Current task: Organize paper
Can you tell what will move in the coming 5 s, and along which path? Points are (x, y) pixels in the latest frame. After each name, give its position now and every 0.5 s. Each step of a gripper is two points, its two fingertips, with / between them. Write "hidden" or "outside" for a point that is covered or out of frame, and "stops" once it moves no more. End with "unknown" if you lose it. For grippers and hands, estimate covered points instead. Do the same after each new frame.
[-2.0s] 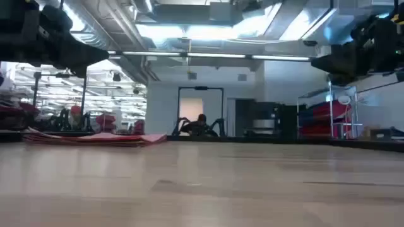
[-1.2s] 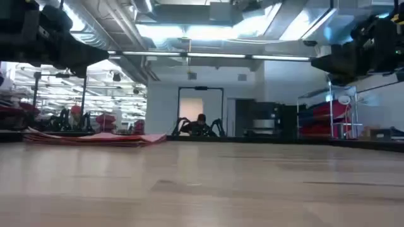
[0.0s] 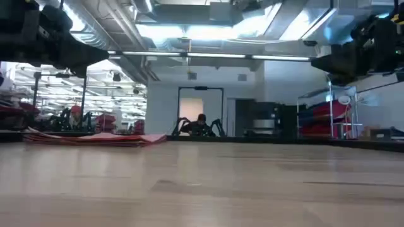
left gripper: (109, 55)/(108, 55) (109, 55)/(108, 55) (109, 54)/(108, 54) (109, 45)/(107, 46) (108, 38)/(107, 39) (114, 67)/(112, 67) (120, 95)/(118, 94) (121, 116)/(122, 114) (119, 132)/(124, 130) (119, 139)/(124, 137) (122, 137)/(126, 135)

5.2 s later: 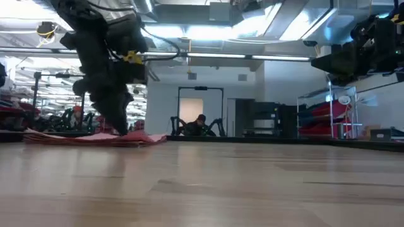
pink paper sheet: (103, 136) (116, 131) (133, 132) (170, 135) (200, 146) (205, 149) (223, 149) (245, 150) (263, 151) (269, 151) (275, 151)
left gripper: (124, 136)/(126, 134) (153, 114)/(155, 113) (177, 118)/(179, 117) (227, 122)/(229, 121) (280, 138)/(283, 135) (228, 132)/(232, 130) (225, 136)/(229, 134) (240, 143)/(244, 142) (251, 136)/(254, 135) (225, 123)/(227, 121) (190, 133)/(192, 131)
right gripper: (311, 63)/(312, 62) (311, 63)/(312, 62) (311, 63)/(312, 61) (311, 59)/(312, 58) (323, 17)/(324, 15) (324, 9)/(325, 7) (319, 15)/(320, 13) (312, 22)/(314, 20) (305, 21)/(307, 20) (301, 20)/(302, 18) (301, 28)/(303, 27)

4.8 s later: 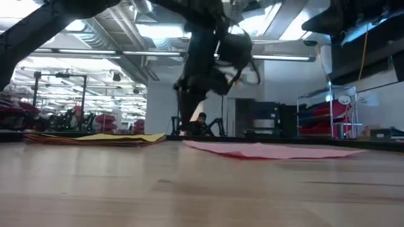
pink paper sheet: (269, 151) (285, 151) (301, 152) (310, 152) (309, 152) (309, 152) (309, 152) (309, 152) (310, 151) (312, 150) (313, 148)
left gripper: (183, 130)/(186, 129) (200, 136)/(202, 135) (216, 143)/(219, 142) (229, 125)/(231, 123) (230, 80)/(232, 78) (225, 50)/(224, 49) (193, 52)/(192, 51) (182, 58)/(181, 57) (180, 61)/(179, 60) (179, 64)/(178, 62) (178, 66)/(177, 64)
right gripper: (301, 27)/(302, 26) (302, 30)/(303, 29) (303, 32)/(304, 31) (305, 44)/(306, 43) (307, 69)/(306, 67) (305, 90)/(303, 88) (303, 124)/(301, 122) (315, 144)/(312, 143) (316, 139)/(313, 138) (314, 129)/(311, 128) (312, 119)/(310, 117)

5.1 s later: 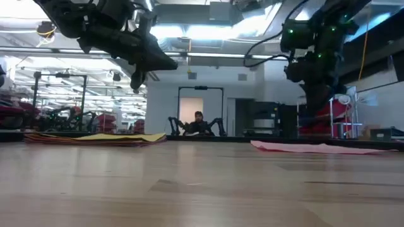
pink paper sheet: (314, 148) (314, 148) (317, 148) (326, 148) (330, 148) (330, 148) (328, 148) (321, 148) (314, 147) stops
left gripper: (178, 67)/(177, 65) (177, 70)/(175, 68) (175, 72)/(174, 70) (174, 74)/(173, 72) (174, 75)/(172, 73) (173, 76)/(172, 74) stops
right gripper: (312, 117)/(309, 115) (332, 140)/(329, 138) (347, 152)/(344, 150) (362, 150)/(358, 148) (369, 142)/(366, 140) (385, 146)/(382, 144) (402, 155)/(399, 153) (393, 154)/(389, 153) (368, 138)/(364, 136) (320, 131)/(317, 129) (313, 149)/(310, 147)

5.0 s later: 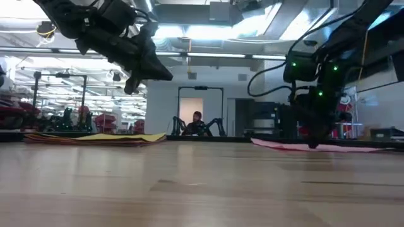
pink paper sheet: (314, 147) (328, 148) stops
left gripper: (172, 78)/(171, 76) (172, 78)/(171, 76) (172, 79)/(171, 77) (173, 77)/(172, 75) (164, 76)/(164, 75) (118, 105)/(120, 103) (115, 118)/(119, 116) (113, 131)/(118, 129) (111, 136)/(116, 134) (109, 138)/(114, 136) (107, 141)/(112, 138)
right gripper: (313, 149)/(310, 147) (327, 149)/(324, 148) (330, 149)/(327, 148) (316, 127)/(313, 125) (277, 87)/(275, 85) stops

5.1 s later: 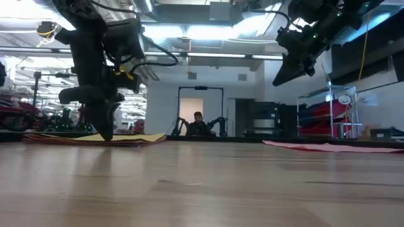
yellow paper sheet: (102, 137) (102, 137) (102, 137) (102, 137) (103, 138) (96, 134) (58, 133) (43, 153) (41, 153) (38, 153) (34, 155)
left gripper: (107, 141)/(111, 139) (107, 139)/(112, 137) (107, 139)/(112, 136) (104, 142)/(109, 139) (105, 142)/(109, 140) (94, 130)/(98, 128) (27, 117)/(34, 115) outside outside (24, 153)/(32, 151) (9, 156)/(18, 154)

